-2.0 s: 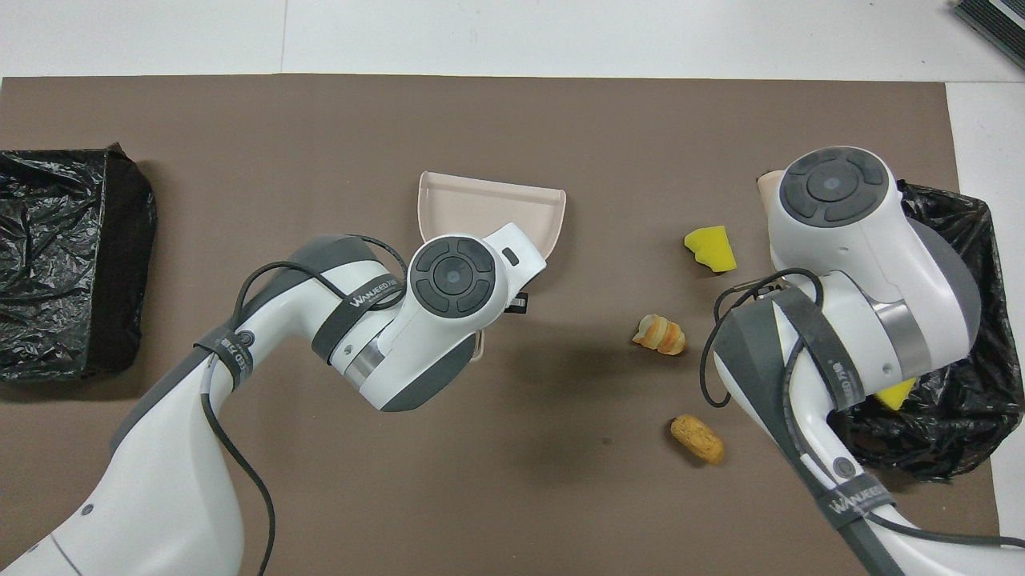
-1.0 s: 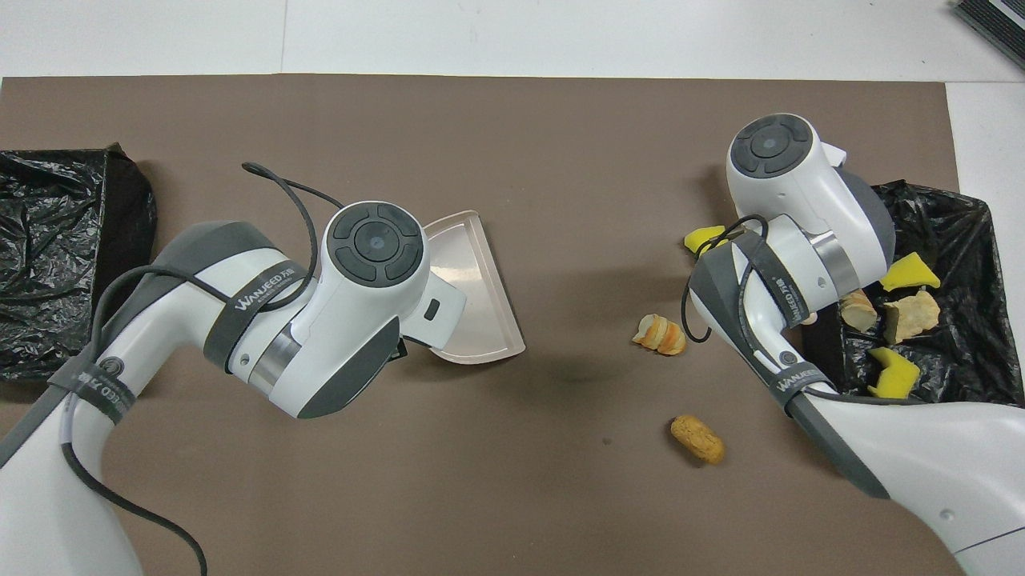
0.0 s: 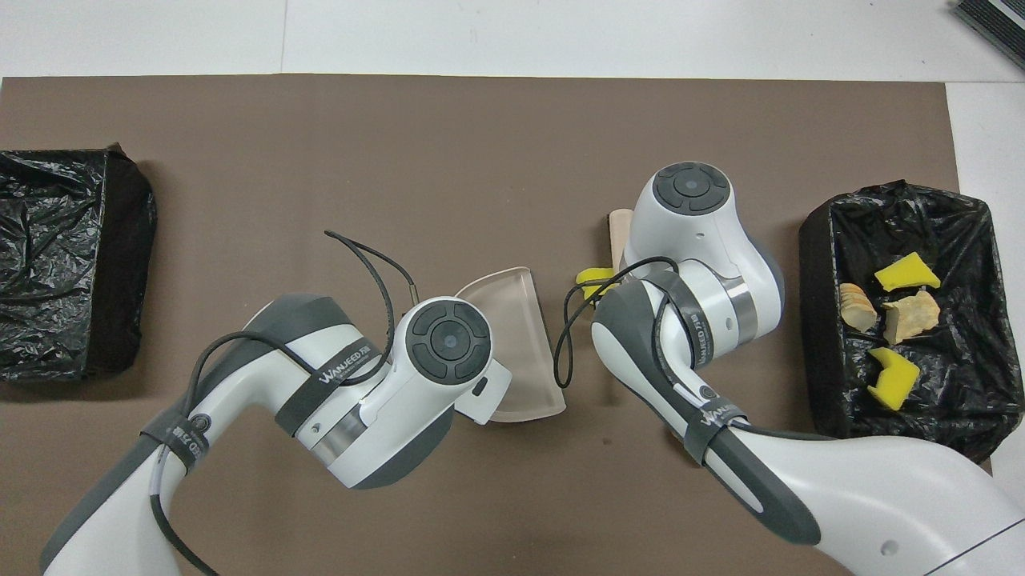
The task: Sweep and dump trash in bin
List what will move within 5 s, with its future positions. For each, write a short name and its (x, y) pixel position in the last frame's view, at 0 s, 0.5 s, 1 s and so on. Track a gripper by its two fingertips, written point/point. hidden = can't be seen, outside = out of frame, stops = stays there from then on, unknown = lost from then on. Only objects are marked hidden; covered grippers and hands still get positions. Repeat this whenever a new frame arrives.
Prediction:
beige hand brush: (631, 301) (571, 306) (613, 300) (673, 338) (711, 414) (713, 494) (672, 471) (624, 424) (588, 410) (614, 389) (659, 363)
yellow sponge piece: (599, 286) (539, 360) (509, 395) (509, 396) (513, 393) (519, 387) stops
striped croissant piece: hidden hidden (658, 334) (658, 334) (658, 334) (658, 334) (658, 334) (643, 325) (620, 311) stops
brown nugget: hidden (697, 438) (697, 438) (697, 438) (695, 437) (689, 431) (660, 413) (597, 370) (549, 353) (534, 353) (531, 350)
robot's right gripper: (633, 326)/(618, 327) (547, 352)/(532, 352) (619, 334)/(604, 333) (712, 388)/(695, 385) (712, 492)/(695, 485) (715, 548)/(698, 540) (671, 495)/(656, 487) (628, 441)/(613, 435) (579, 443)/(564, 443) (635, 419)/(619, 421) (735, 381)/(719, 385)

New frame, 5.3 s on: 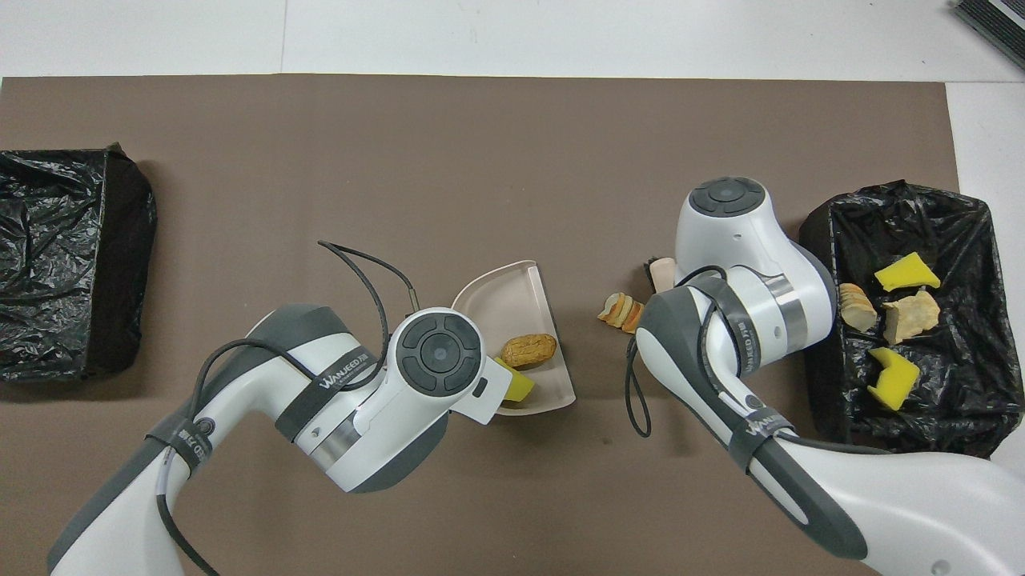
beige dustpan: (498, 346) (498, 346) (498, 346) (486, 340) (433, 329) (306, 315) (136, 296) (34, 278) (5, 269) hidden hidden
beige hand brush: (685, 347) (610, 366) (565, 374) (605, 369) (681, 368) (702, 387) (658, 430) (592, 465) (539, 479) (521, 485) (511, 487)
yellow sponge piece: (511, 382) (507, 377) (505, 373) (492, 367) (438, 358) (313, 351) (145, 339) hidden hidden hidden hidden
striped croissant piece: (623, 312) (562, 328) (524, 332) (511, 323) (470, 312) (357, 302) (188, 283) hidden hidden hidden (17, 271)
brown nugget: (528, 349) (518, 346) (502, 337) (483, 326) (435, 315) (315, 303) (142, 286) hidden hidden hidden hidden
robot's left gripper: (427, 373)/(422, 354) (427, 374)/(422, 354) (427, 373)/(422, 354) (420, 369)/(415, 349) (375, 351)/(372, 330) (213, 338)/(211, 314) (24, 331)/(21, 304) outside outside outside outside
robot's right gripper: (704, 371)/(689, 375) (613, 396)/(599, 403) (577, 403)/(563, 409) (629, 395)/(614, 400) (717, 404)/(700, 409) (730, 418)/(712, 422) (678, 464)/(660, 468) (613, 509)/(595, 514) (551, 514)/(535, 517) (542, 531)/(526, 534) (518, 524)/(502, 525)

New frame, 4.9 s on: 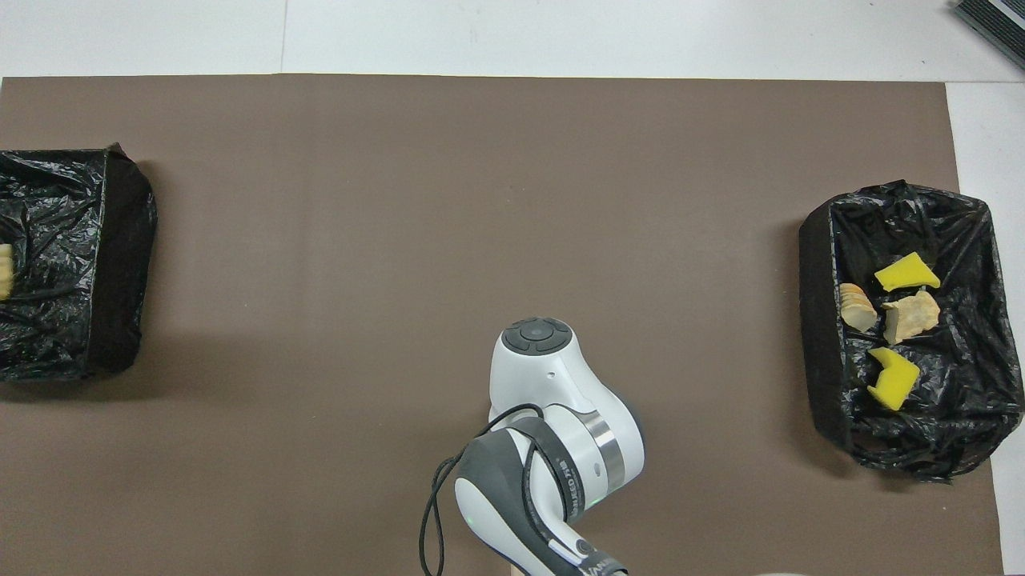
beige dustpan: hidden hidden hidden (45, 254) (345, 251) (454, 241) (505, 256) stops
striped croissant piece: (3, 272) (50, 270) (66, 269) hidden hidden (66, 269) stops
robot's left gripper: outside outside outside (131, 281)/(122, 261) (340, 301)/(322, 289) (461, 293)/(440, 293) (503, 311)/(483, 309) (507, 304)/(457, 298) (393, 256)/(325, 248) (220, 233)/(142, 217) (131, 239)/(45, 217)
robot's right gripper: (522, 525)/(505, 526) (519, 524)/(496, 526) (553, 484)/(487, 489) (666, 388)/(603, 391) (777, 325)/(714, 330) (874, 274)/(804, 274) (962, 259)/(880, 256) (1012, 271)/(920, 267) (1006, 287)/(915, 279) (992, 298)/(904, 289) (951, 282)/(863, 279)

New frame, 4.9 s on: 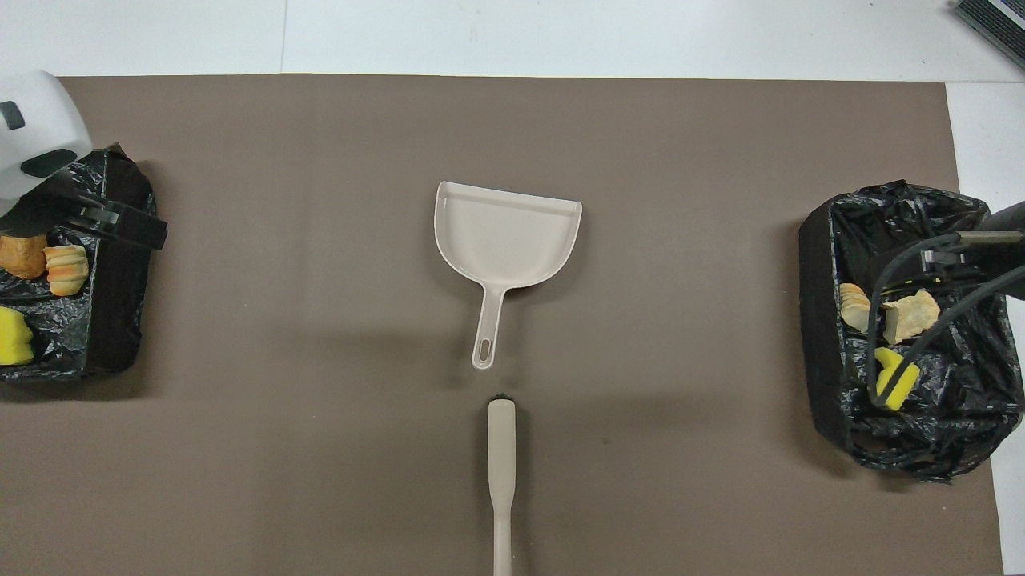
robot's left gripper: (144, 238)/(59, 216) (129, 242)/(42, 218) (130, 242)/(43, 218) (129, 246)/(42, 221) (99, 266)/(7, 241) (85, 279)/outside (84, 278)/outside (83, 278)/outside (81, 276)/outside (65, 267)/outside (70, 272)/outside

